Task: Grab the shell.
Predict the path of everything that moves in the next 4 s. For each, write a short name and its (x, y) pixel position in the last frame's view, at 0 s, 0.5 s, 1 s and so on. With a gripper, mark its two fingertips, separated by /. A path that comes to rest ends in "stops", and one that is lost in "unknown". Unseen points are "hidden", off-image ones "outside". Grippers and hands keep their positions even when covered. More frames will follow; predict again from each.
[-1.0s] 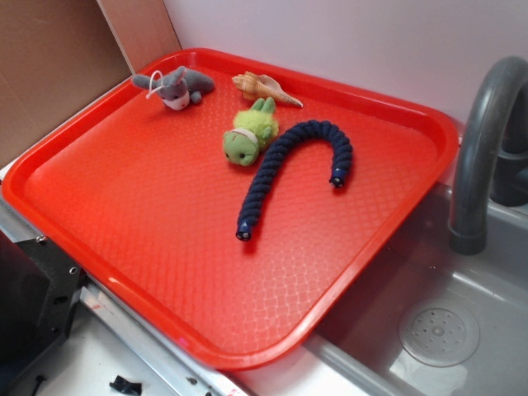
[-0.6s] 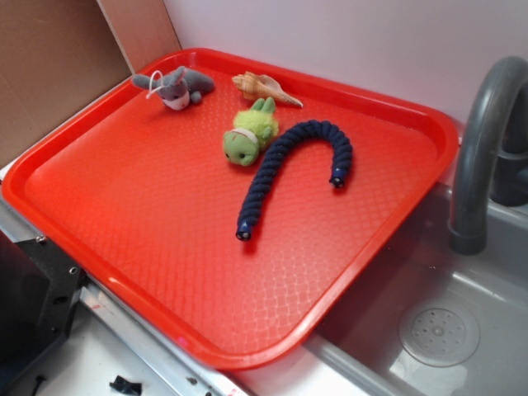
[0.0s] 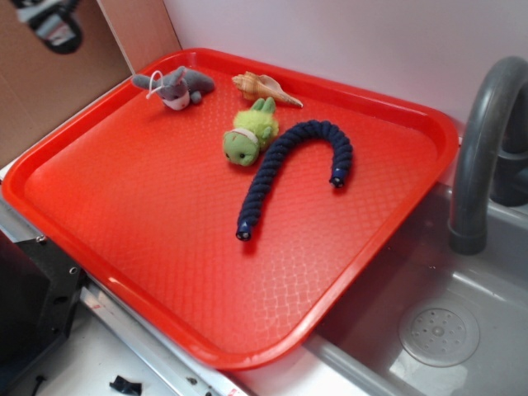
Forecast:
orange spiral seashell: (263, 88) (263, 88) (263, 88) (268, 88) (271, 89) (277, 90) (275, 78) (260, 51) hidden
green plush turtle: (251, 133) (251, 133) (251, 133) (251, 133) (251, 133) (259, 131) (263, 130) (259, 134) (259, 136)
robot's right gripper: outside/(81, 31) outside/(179, 40) (249, 22)/(227, 61) (246, 66)/(233, 98) (253, 83)/(243, 115) (265, 86)/(266, 119) (271, 90)/(278, 114) (248, 75)/(263, 97) outside/(163, 11)

